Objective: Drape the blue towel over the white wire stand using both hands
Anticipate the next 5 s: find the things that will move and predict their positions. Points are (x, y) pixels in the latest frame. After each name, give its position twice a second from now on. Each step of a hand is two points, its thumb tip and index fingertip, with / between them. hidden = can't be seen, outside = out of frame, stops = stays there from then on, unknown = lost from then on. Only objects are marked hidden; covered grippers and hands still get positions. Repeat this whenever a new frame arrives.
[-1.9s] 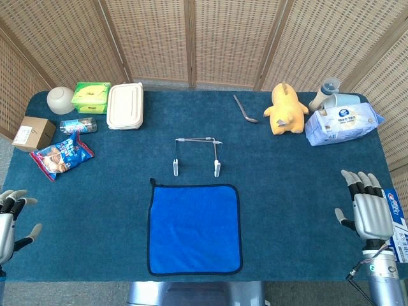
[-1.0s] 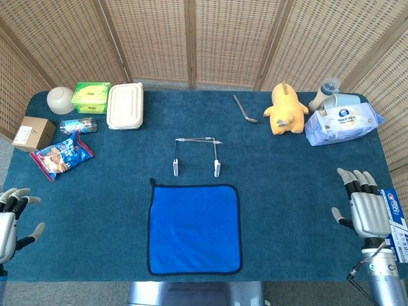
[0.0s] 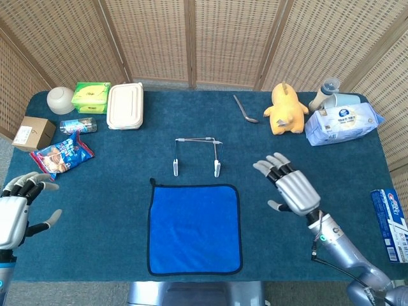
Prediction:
right robot hand: (269, 202)/(254, 165) (246, 220)/(221, 190) (242, 225)/(215, 200) (241, 227)/(213, 204) (241, 226)/(213, 204) (239, 225)/(211, 204) (232, 224)/(205, 203) (225, 221)/(201, 204) (221, 220)/(205, 211) (219, 218)/(208, 214) (217, 218)/(210, 217)

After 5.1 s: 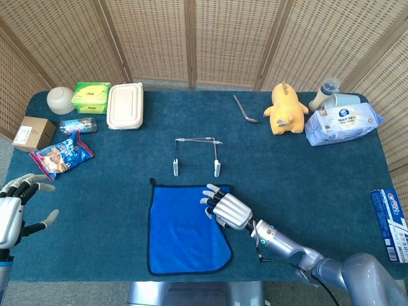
left robot hand: (57, 210)/(54, 188) (64, 214)/(64, 193) (96, 221)/(103, 202) (123, 227)/(136, 211) (136, 230)/(152, 213) (143, 230)/(162, 213) (148, 230)/(167, 214) (149, 229)/(168, 213) (153, 227)/(171, 212) (158, 224)/(175, 212) (163, 222)/(179, 212)
right robot hand: (217, 218)/(210, 217) (217, 217)/(210, 217) (218, 216)/(211, 216) (219, 216)/(212, 216) (220, 215)/(214, 215) (221, 215)/(215, 214) (222, 214)/(216, 213) (223, 213)/(216, 213) (224, 212)/(217, 212) (225, 211)/(219, 210) (226, 209)/(220, 208)

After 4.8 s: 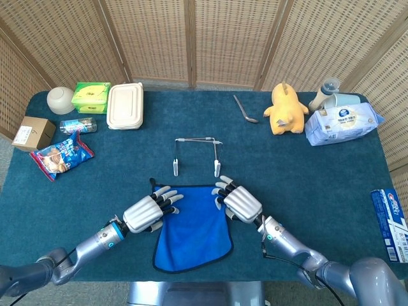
blue towel with black trim: (193, 228) (194, 227) (194, 227) (195, 226) (195, 224) (191, 213) (189, 192) (189, 167) (187, 143) (186, 135) (189, 135)
left robot hand: (162, 222)/(178, 212) (165, 221)/(180, 212) (165, 220)/(172, 217) (164, 218)/(168, 217) (160, 215)/(164, 214) (153, 205)/(158, 203) (144, 185)/(150, 182) (140, 156)/(147, 153) (136, 127)/(145, 124) (136, 118)/(144, 115) (142, 119)/(149, 116)
right robot hand: (226, 210)/(219, 209) (228, 208)/(221, 207) (228, 207)/(221, 206) (228, 207)/(221, 206) (226, 207)/(219, 205) (227, 198)/(219, 195) (233, 178)/(224, 175) (238, 152)/(229, 148) (240, 128)/(230, 124) (235, 122)/(227, 117) (236, 121)/(228, 117)

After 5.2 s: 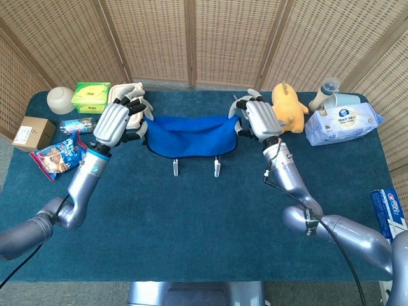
blue towel with black trim: (191, 136) (194, 138) (196, 140) (199, 140) (200, 140) (201, 140) (202, 141) (206, 145) (207, 148) (204, 150) (204, 150)
left robot hand: (145, 122)/(152, 119) (147, 126)/(154, 124) (149, 129)/(155, 127) (152, 130)/(158, 128) (152, 131)/(158, 128) (152, 132)/(158, 129) (151, 134)/(158, 131) (150, 135)/(158, 127) (147, 135)/(156, 117) (142, 133)/(151, 108) (121, 137)/(129, 108)
right robot hand: (237, 122)/(229, 118) (240, 124)/(232, 120) (244, 126)/(236, 121) (247, 125)/(239, 120) (247, 125)/(240, 120) (249, 125)/(242, 121) (251, 127)/(244, 123) (253, 131)/(246, 124) (256, 136)/(249, 123) (259, 142)/(253, 124) (270, 146)/(262, 125)

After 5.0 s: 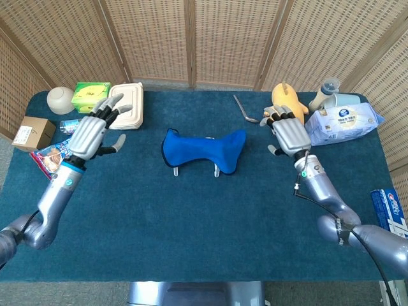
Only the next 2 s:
left robot hand: (124, 135)/(132, 106) (78, 157)/(82, 127) (42, 196)/(46, 170) (37, 219)/(41, 195) (47, 228)/(52, 206)
right robot hand: (269, 146)/(261, 125) (284, 151)/(278, 126) (297, 168)/(295, 143) (316, 185)/(315, 160) (337, 206)/(339, 181)

